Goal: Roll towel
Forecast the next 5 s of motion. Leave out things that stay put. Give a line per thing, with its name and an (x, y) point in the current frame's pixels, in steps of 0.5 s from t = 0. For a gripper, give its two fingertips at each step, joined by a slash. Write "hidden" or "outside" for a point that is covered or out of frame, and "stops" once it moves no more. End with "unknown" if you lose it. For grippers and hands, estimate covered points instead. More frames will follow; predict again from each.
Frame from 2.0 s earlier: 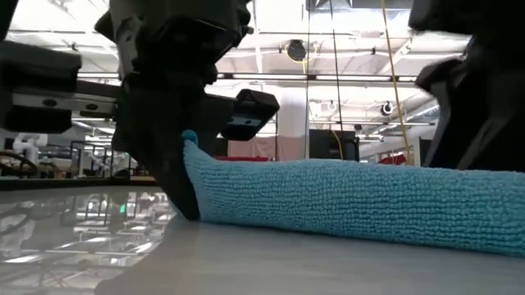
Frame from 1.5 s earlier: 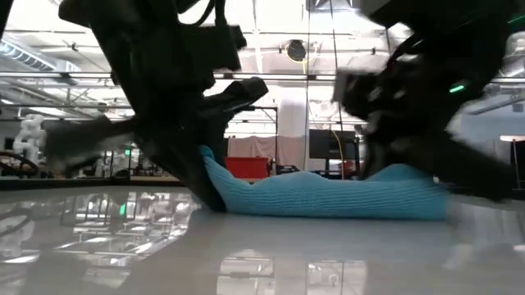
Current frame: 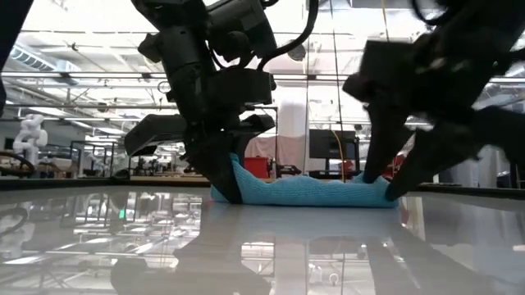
blue towel: (304, 192) (302, 192) (302, 192) (301, 194) (299, 195) (297, 196) (301, 189) (308, 182) (324, 198) (332, 199) (331, 192)
robot's left gripper: (235, 213)/(234, 213) (229, 192)/(206, 200) (233, 134)/(198, 148) (243, 171)/(214, 194) (229, 199)/(205, 213) (215, 212)/(214, 212) (191, 178)/(191, 177) (198, 150)/(198, 150) (209, 196)/(209, 196) (218, 215)/(217, 214) (215, 219)/(214, 218)
robot's right gripper: (377, 202)/(360, 188) (383, 218)/(382, 217) (381, 220)/(381, 220) (379, 221)/(379, 221) (376, 220)/(376, 220) (375, 220)/(375, 220) (378, 181)/(378, 181) (409, 162)/(409, 162) (442, 233)/(442, 234) (442, 218)/(440, 230) (467, 128)/(445, 147)

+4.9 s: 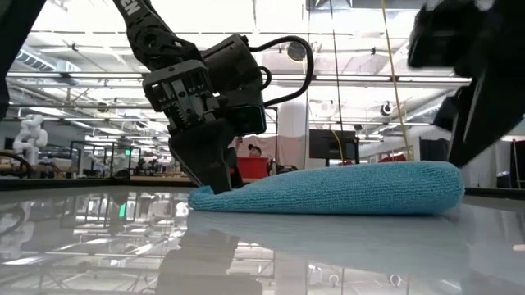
blue towel: (331, 192) (331, 192) (322, 200) (319, 198) (318, 197) (322, 200) (329, 197) (326, 179) (335, 193) (332, 193) (329, 190)
robot's left gripper: (215, 219)/(214, 217) (216, 220)/(215, 219) (213, 222)/(213, 220) (216, 192)/(206, 177) (225, 136)/(194, 127) (233, 197)/(197, 206) (234, 202)/(232, 203) (212, 174)/(211, 172) (227, 189)/(227, 187) (225, 209)/(225, 206) (220, 216)/(221, 210)
robot's right gripper: (466, 154)/(451, 172) (451, 144)/(411, 147) (420, 230)/(392, 217) (406, 231)/(405, 230) (405, 230)/(404, 230) (402, 229)/(401, 229) (399, 225)/(399, 225) (406, 179)/(406, 180) (425, 214)/(426, 215) (419, 217)/(427, 227) (442, 135)/(425, 153)

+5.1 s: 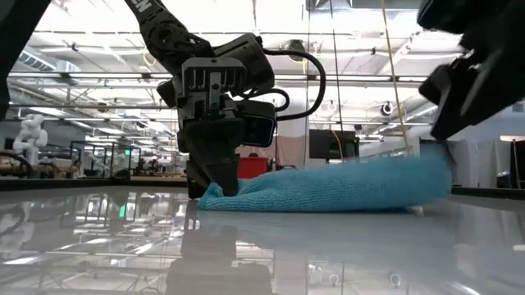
blue towel: (328, 189) (328, 190) (327, 193) (321, 195) (317, 189) (312, 189) (309, 190) (311, 193) (310, 177) (305, 167) (294, 180)
robot's left gripper: (221, 216)/(221, 210) (220, 216)/(221, 210) (220, 216)/(221, 210) (221, 201)/(222, 195) (211, 153)/(206, 132) (230, 116)/(202, 104) (247, 150)/(207, 149) (248, 194)/(216, 206) (225, 196)/(223, 196) (208, 141)/(208, 139) (199, 186)/(199, 184)
robot's right gripper: (458, 131)/(431, 145) (459, 132)/(424, 134) (427, 190)/(400, 180) (425, 226)/(400, 212) (419, 226)/(405, 217) (406, 223)/(404, 222) (400, 221)/(399, 220) (401, 220)/(399, 220) (410, 217)/(408, 217) (419, 170)/(417, 172) (391, 178)/(391, 180)

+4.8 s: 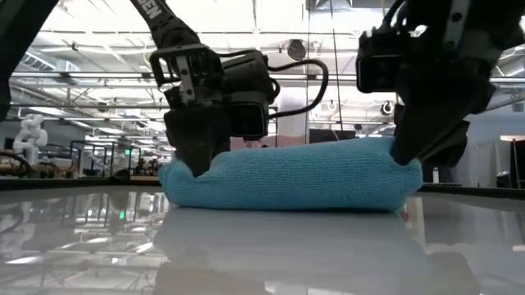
blue towel: (293, 177) (295, 184) (294, 188) (292, 185) (290, 183) (290, 185) (296, 190) (301, 183) (297, 184) (291, 188) (289, 189)
robot's left gripper: (196, 183)/(196, 181) (207, 185)/(207, 182) (215, 203)/(213, 195) (223, 172)/(214, 145) (215, 118)/(187, 102) (223, 157)/(191, 153) (222, 201)/(194, 205) (215, 212)/(213, 212) (208, 206)/(207, 205) (208, 200)/(206, 199) (208, 198)/(206, 197)
robot's right gripper: (393, 173)/(393, 175) (390, 192)/(391, 194) (393, 208)/(394, 209) (381, 207)/(382, 208) (375, 205)/(376, 206) (375, 204)/(376, 206) (375, 204)/(376, 206) (379, 179)/(381, 184) (416, 104)/(394, 132) (400, 160)/(371, 157) (371, 175)/(349, 166)

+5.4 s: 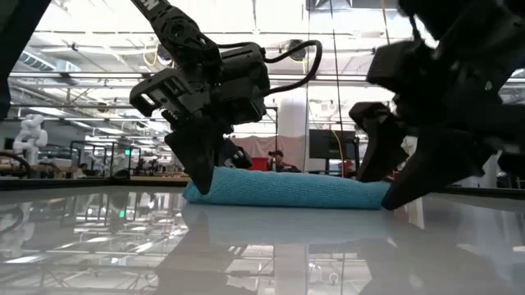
blue towel: (287, 190) (277, 186) (274, 181) (261, 179) (258, 182) (256, 182) (255, 182) (254, 182) (251, 182) (245, 183) (241, 182)
robot's left gripper: (207, 192)/(206, 190) (199, 174)/(196, 172) (185, 176)/(182, 174) (157, 181)/(155, 180) (167, 192)/(164, 189) (174, 196)/(165, 191) (170, 190)/(165, 185) (171, 185)/(167, 181) (170, 185)/(166, 180) (167, 185)/(163, 180) (183, 168)/(161, 147)
robot's right gripper: (375, 211)/(352, 196) (351, 227)/(345, 222) (370, 200)/(369, 201) (340, 181)/(341, 182) (336, 197)/(337, 199) (333, 190)/(336, 197) (343, 140)/(344, 168) (364, 89)/(337, 108) (323, 160)/(302, 162) (311, 178)/(298, 178) (302, 193)/(296, 194)

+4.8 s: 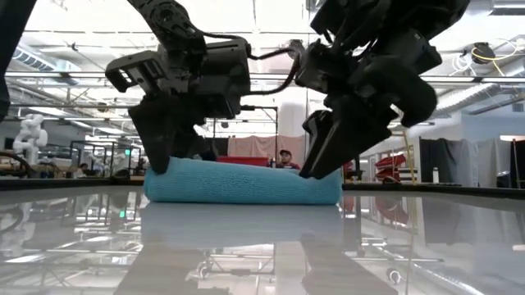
blue towel: (243, 183) (237, 182) (234, 184) (236, 189) (242, 186) (241, 183) (241, 180) (240, 177) (240, 180) (230, 182) (225, 182)
robot's left gripper: (170, 183)/(158, 170) (187, 133)/(151, 109) (186, 174)/(145, 174) (176, 203)/(150, 207) (170, 208)/(168, 208) (168, 201)/(165, 200) (171, 191)/(169, 190) (162, 183)/(160, 182) (162, 187)/(161, 185) (148, 204)/(147, 200) (141, 203)/(140, 197)
robot's right gripper: (306, 179)/(297, 181) (291, 198)/(288, 201) (287, 195)/(285, 200) (280, 186)/(282, 197) (283, 149)/(283, 163) (310, 163)/(295, 158) (307, 202)/(298, 196) (306, 183)/(306, 185) (310, 176)/(310, 178) (312, 189)/(314, 200) (314, 128)/(305, 146)

